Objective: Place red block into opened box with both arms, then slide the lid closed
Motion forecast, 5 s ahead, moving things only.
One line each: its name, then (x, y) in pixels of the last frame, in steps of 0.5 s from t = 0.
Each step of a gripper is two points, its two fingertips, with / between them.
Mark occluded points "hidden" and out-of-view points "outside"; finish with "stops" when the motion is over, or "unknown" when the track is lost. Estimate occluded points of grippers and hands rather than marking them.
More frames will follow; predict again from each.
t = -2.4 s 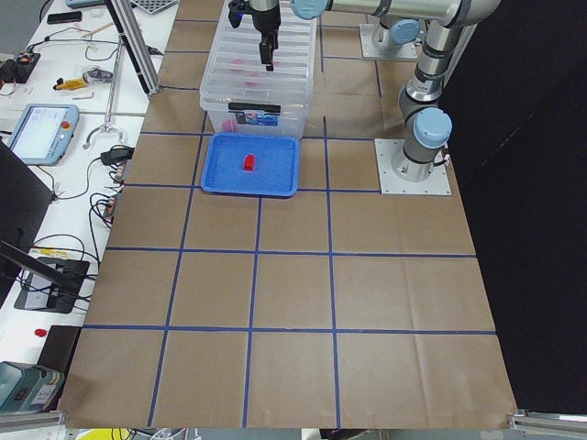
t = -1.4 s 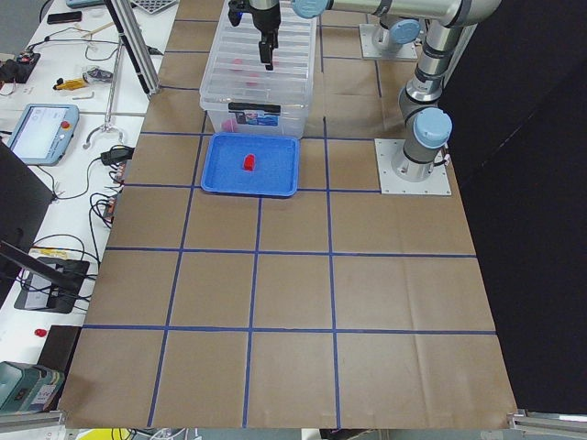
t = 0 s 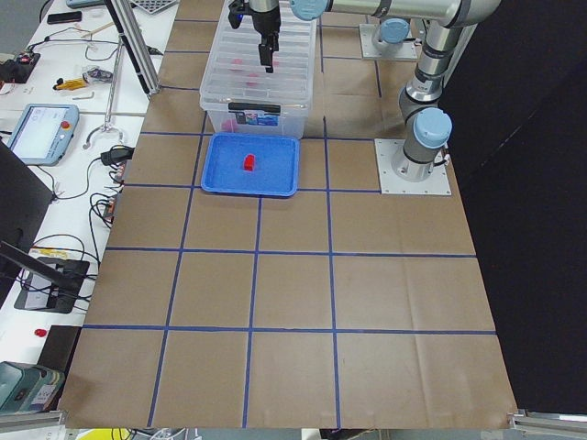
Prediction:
clear ribbed box lid: (262, 49) (262, 48) (262, 47) (263, 44) (263, 38) (264, 33) (265, 28) (266, 23) (266, 20) stops
robot's left gripper: (270, 72)/(276, 52) (270, 72)/(275, 52) (270, 72)/(275, 52) (270, 72)/(275, 52) (270, 72)/(275, 52) (270, 72)/(275, 52) (270, 72)/(275, 52) (270, 72)/(275, 52) (269, 74)/(278, 55) (263, 80)/(281, 62) (258, 89)/(282, 75)
robot's right gripper: outside (279, 0)/outside (280, 5)/outside (281, 5)/outside (281, 1)/outside outside outside outside outside outside outside

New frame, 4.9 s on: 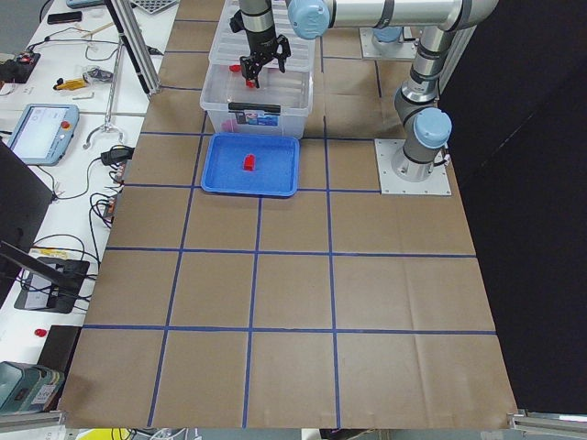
red block: (249, 162) (249, 162) (249, 162) (249, 162) (249, 162) (249, 162) (249, 162) (250, 162) (251, 153) (253, 137) (255, 120)
robot's left gripper: (258, 87)/(282, 72) (257, 98)/(284, 89) (250, 115)/(277, 113) (247, 135)/(273, 135) (243, 151)/(268, 150) (242, 159)/(266, 158) (241, 163)/(264, 162) (244, 164)/(262, 164) (248, 163)/(256, 163) (247, 149)/(257, 149) (252, 122)/(262, 122)

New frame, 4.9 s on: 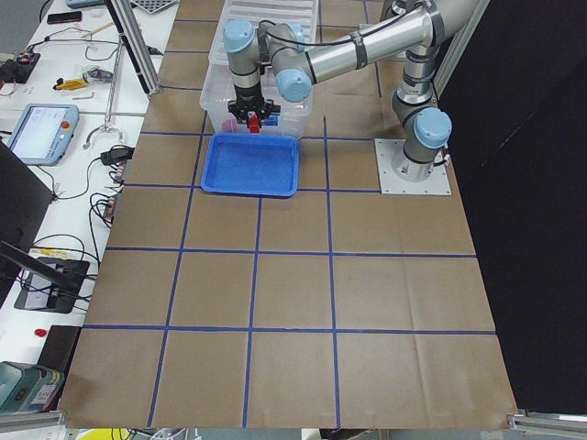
red block: (254, 124) (257, 103) (260, 90) (262, 94) hidden hidden hidden hidden hidden hidden hidden
robot's left gripper: (251, 127)/(260, 127) (256, 106)/(266, 106) (257, 87)/(267, 87) (259, 92)/(268, 91) (261, 108)/(270, 108) (260, 116)/(269, 116) (260, 118)/(268, 117) (253, 116)/(271, 115) (251, 100)/(272, 99) (249, 74)/(272, 70) (249, 66)/(270, 56)

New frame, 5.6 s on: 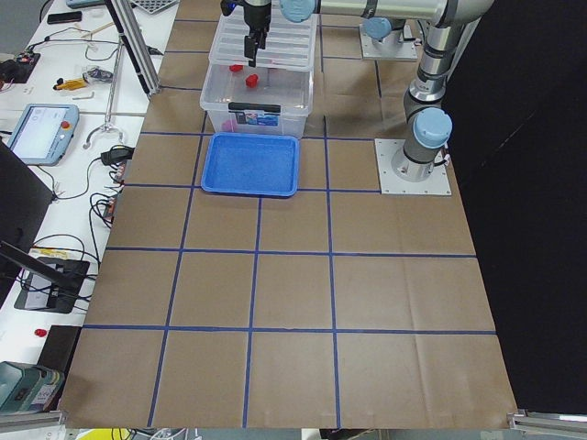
clear ribbed box lid: (266, 18) (266, 18) (266, 21) (266, 25) (265, 29) (264, 33) (264, 37) (263, 41) (262, 44) stops
robot's right gripper: outside outside outside outside outside outside outside (289, 0)/outside (289, 3)/outside (288, 5)/outside outside

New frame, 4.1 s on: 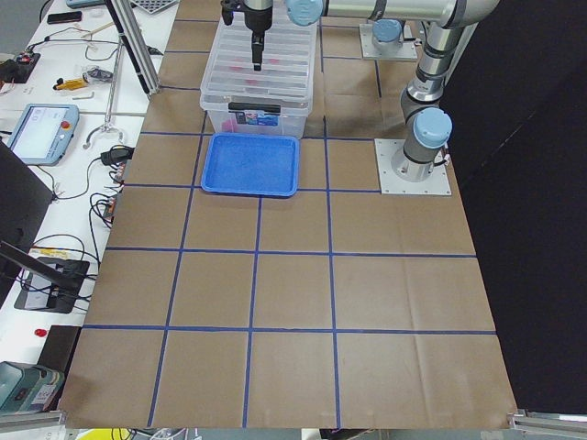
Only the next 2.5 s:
robot's right gripper: (289, 3)/outside (288, 5)/outside outside outside outside outside

